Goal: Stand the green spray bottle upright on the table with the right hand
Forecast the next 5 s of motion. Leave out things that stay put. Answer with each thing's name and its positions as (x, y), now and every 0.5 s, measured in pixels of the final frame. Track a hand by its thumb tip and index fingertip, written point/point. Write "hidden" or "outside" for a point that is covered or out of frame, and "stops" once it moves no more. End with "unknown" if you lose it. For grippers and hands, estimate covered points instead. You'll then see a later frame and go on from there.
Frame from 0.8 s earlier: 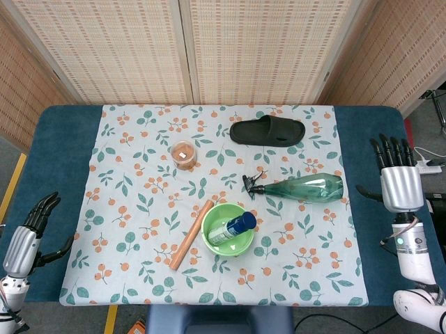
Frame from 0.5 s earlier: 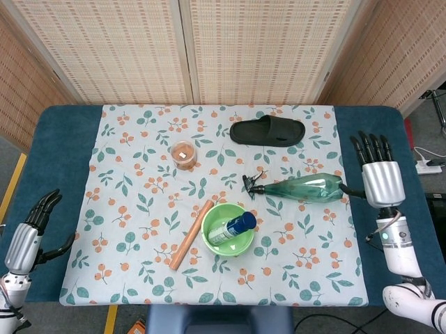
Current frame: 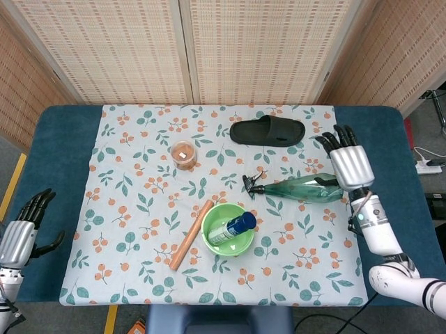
green spray bottle: (301, 188) (301, 188) (301, 188) (301, 188) (300, 187) (294, 182) (269, 158) (263, 155) (261, 175) (261, 180) (259, 181)
left robot hand: (63, 232)/(55, 193) (49, 233)/(43, 195) (43, 231)/(34, 193) (43, 231)/(34, 193) (42, 240)/(33, 203) (42, 245)/(34, 208) (48, 235)/(41, 197) (52, 230)/(43, 192) (52, 224)/(39, 187) stops
right robot hand: (315, 178)/(316, 138) (275, 183)/(276, 148) (263, 189)/(263, 163) (268, 191)/(267, 166) (269, 191)/(267, 167) (266, 186)/(264, 163) (251, 164)/(257, 138) (264, 155)/(280, 126) (261, 176)/(272, 148) (258, 181)/(267, 156) (255, 186)/(261, 159)

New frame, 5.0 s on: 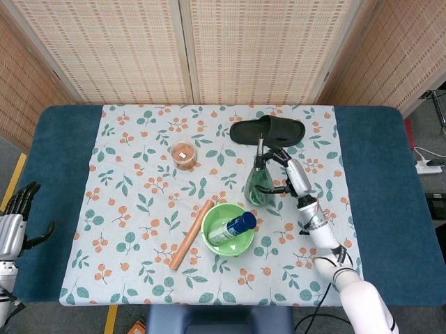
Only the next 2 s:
right robot hand: (255, 186)/(261, 159) (257, 189)/(260, 149) (265, 193)/(269, 153) (285, 196)/(290, 154) (342, 173)/(347, 136)

